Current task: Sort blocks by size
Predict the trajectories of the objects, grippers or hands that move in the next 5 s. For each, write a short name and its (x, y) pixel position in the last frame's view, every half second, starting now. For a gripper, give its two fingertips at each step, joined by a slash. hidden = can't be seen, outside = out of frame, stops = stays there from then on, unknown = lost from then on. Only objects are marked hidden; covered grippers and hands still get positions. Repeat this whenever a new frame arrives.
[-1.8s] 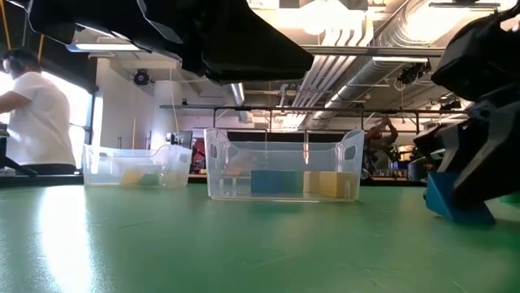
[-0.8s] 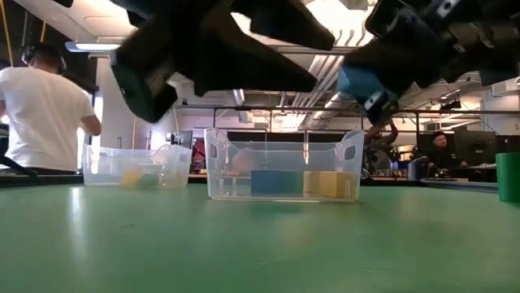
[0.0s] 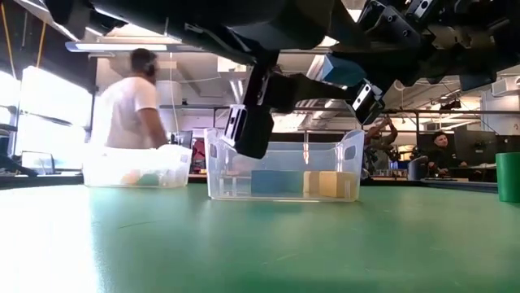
blue triangular block: (343, 70) hidden hidden hidden (148, 145) (147, 156) (147, 168) (146, 174) stops
robot's left gripper: (368, 45)/(354, 91) (365, 60)/(365, 62) (266, 40)/(266, 41) (169, 85)/(169, 85) (155, 150)/(155, 150) (144, 162)/(149, 164) (165, 127)/(173, 128) (268, 87)/(277, 81) (264, 147)/(279, 147) (262, 173)/(279, 174) (268, 182)/(283, 181)
robot's right gripper: (330, 56)/(330, 56) (331, 56)/(330, 59) outside outside/(378, 2) outside outside/(434, 13) (459, 11)/(431, 35) (447, 21)/(422, 44) (451, 73)/(424, 92) (479, 70)/(444, 93) (478, 63)/(443, 87)

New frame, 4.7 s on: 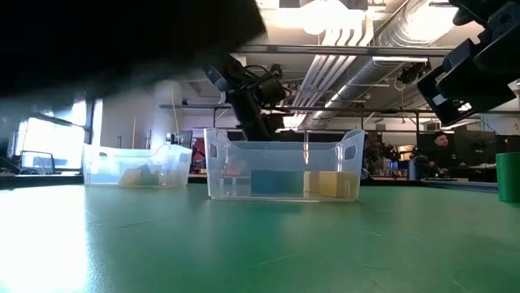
yellow cube: hidden hidden hidden hidden (305, 110) (319, 116) (305, 168) (305, 184) stops
robot's left gripper: (266, 173)/(282, 174) (269, 182)/(283, 181) (277, 181)/(282, 182) (278, 150)/(283, 152) (302, 110)/(307, 110) (316, 117)/(327, 114) (294, 158)/(309, 154) (293, 115)/(311, 108) (306, 99)/(322, 84) (299, 102)/(313, 82) (299, 102)/(313, 82)
robot's right gripper: (479, 69)/(444, 93) (479, 60)/(443, 85) (480, 60)/(444, 85) (480, 60)/(444, 86) outside/(475, 70) (504, 28)/(461, 58) outside/(455, 30) outside/(460, 5) outside/(463, 8) (487, 117)/(482, 127) (484, 112)/(482, 118)

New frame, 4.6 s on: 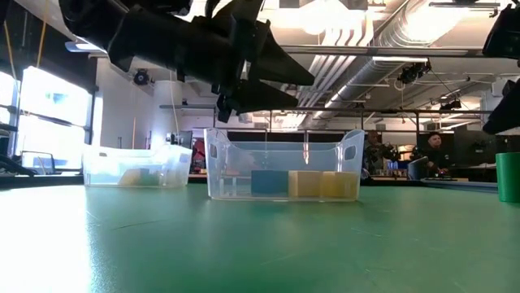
green cylinder block: (513, 177) (513, 177) (513, 177) (513, 177) (513, 177) (495, 173) hidden hidden hidden hidden hidden
robot's left gripper: (299, 102)/(313, 82) (299, 102)/(313, 82) (299, 102)/(313, 83) (299, 102)/(313, 83) (299, 102)/(312, 83) (298, 103)/(312, 84) (314, 32)/(325, 21) outside outside outside outside
robot's right gripper: (493, 121)/(487, 131) (487, 109)/(485, 114) outside (509, 140)/(506, 144) outside/(514, 165) (514, 172)/(510, 170) (451, 121)/(440, 130) outside outside outside outside

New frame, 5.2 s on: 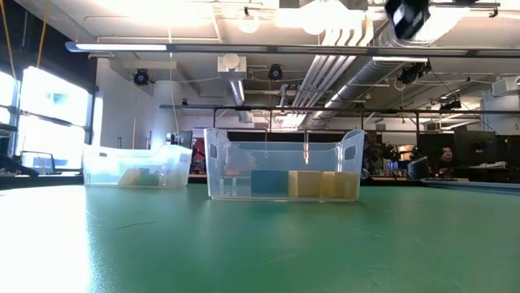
robot's left gripper: outside outside outside outside outside outside outside outside (209, 24)/outside (198, 35)/(193, 18) (159, 56)/(152, 40)
robot's right gripper: outside (346, 34)/(340, 60) (350, 33)/(340, 56) (354, 31)/(343, 55) (354, 27)/(343, 52) (360, 20)/(347, 49) (359, 19)/(346, 47) (445, 37)/(410, 65) (493, 62)/(443, 89) (438, 19)/(413, 45) (460, 14)/(429, 41)

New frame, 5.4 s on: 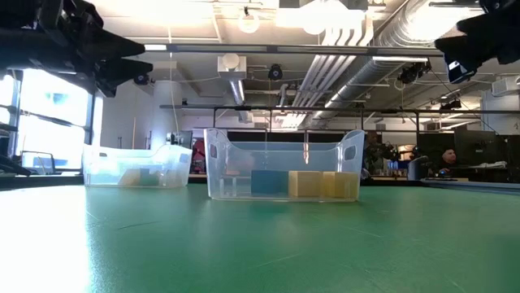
robot's left gripper: (154, 66)/(147, 50) (153, 68)/(146, 52) (150, 77)/(141, 63) (134, 66)/(122, 53) (137, 75)/(127, 63) stops
robot's right gripper: (459, 27)/(438, 44) (431, 39)/(424, 46) (427, 49)/(420, 56) (427, 59)/(421, 66) (424, 63)/(418, 70) stops

